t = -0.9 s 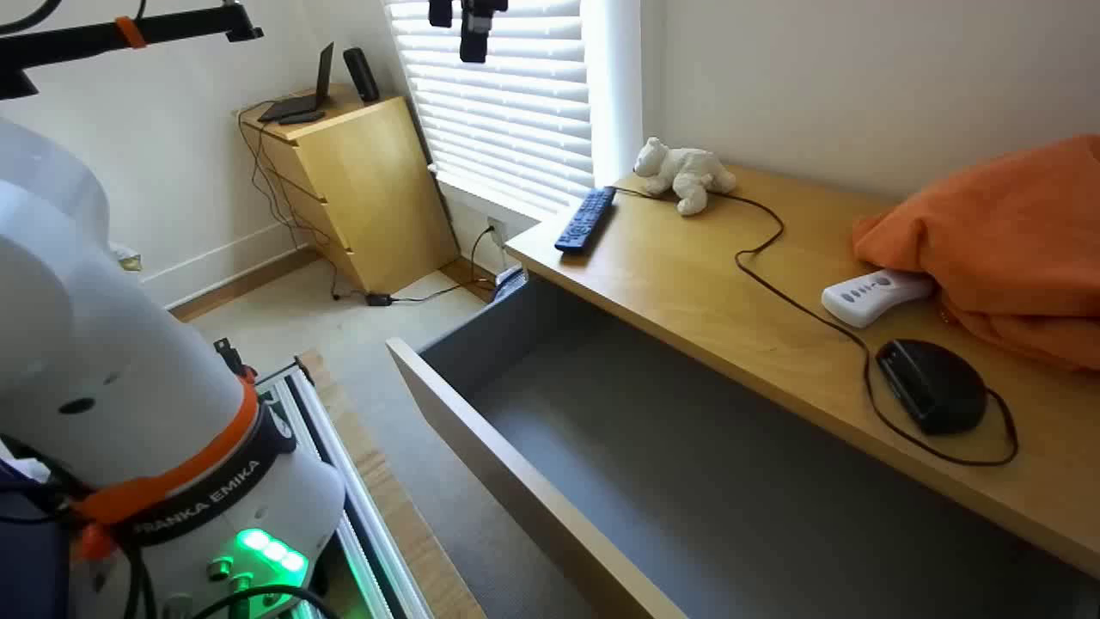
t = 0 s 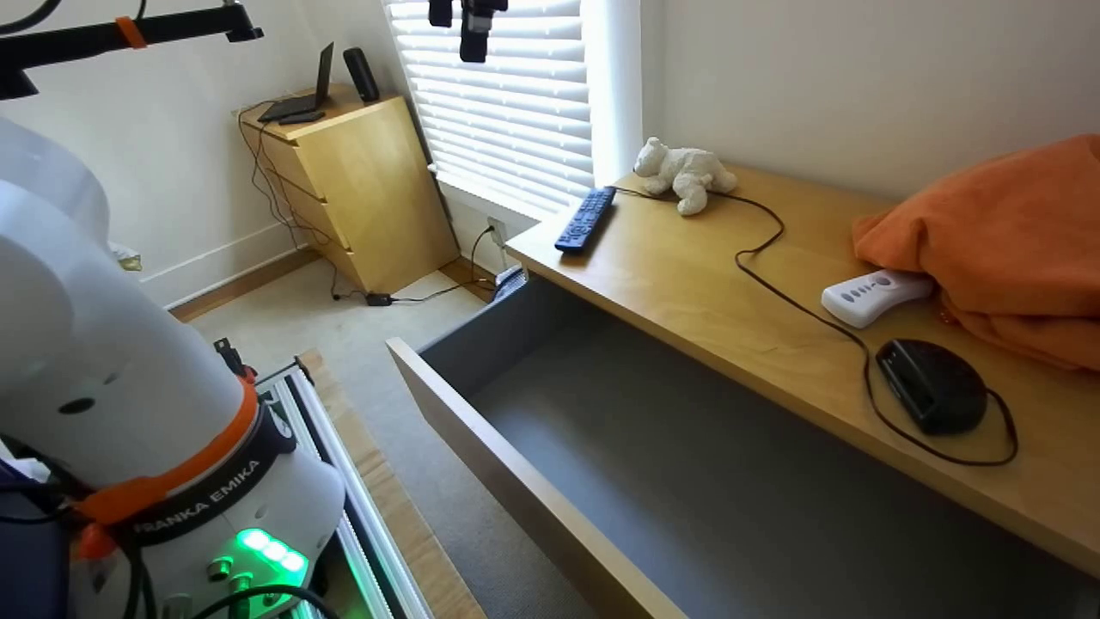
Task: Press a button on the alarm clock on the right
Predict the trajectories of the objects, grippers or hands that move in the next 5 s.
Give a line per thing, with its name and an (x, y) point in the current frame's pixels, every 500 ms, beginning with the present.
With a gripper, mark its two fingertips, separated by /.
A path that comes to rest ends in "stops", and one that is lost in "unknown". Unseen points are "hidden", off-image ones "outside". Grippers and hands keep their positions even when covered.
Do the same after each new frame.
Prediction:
gripper: (471, 61)/(441, 28) (539, 49)/(506, 16) (663, 65)/(627, 29) (806, 133)/(758, 90) (918, 223)/(857, 167) (983, 271)/(913, 211) (986, 266)/(915, 205) (1005, 293)/(935, 236) (999, 330)/(971, 305) (994, 354)/(993, 354) (972, 370)/(971, 369)

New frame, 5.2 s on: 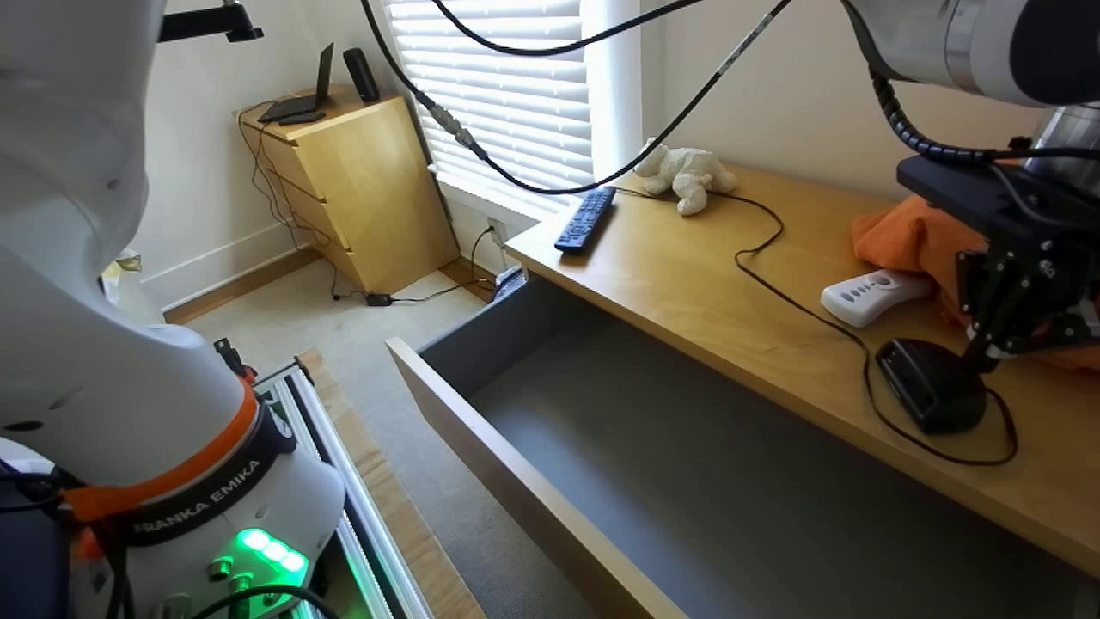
black alarm clock: (932, 385) (932, 385) (932, 385) (926, 382) (910, 370) (888, 351) (885, 348) stops
gripper: (973, 369)/(973, 368) (982, 367)/(981, 366) (980, 374)/(979, 373) (979, 374)/(979, 373) (951, 359)/(951, 358) (926, 336)/(925, 335) (915, 327)/(915, 326) (947, 329)/(946, 328) (980, 306)/(966, 291) (955, 271)/(902, 229) (897, 248)/(845, 196)

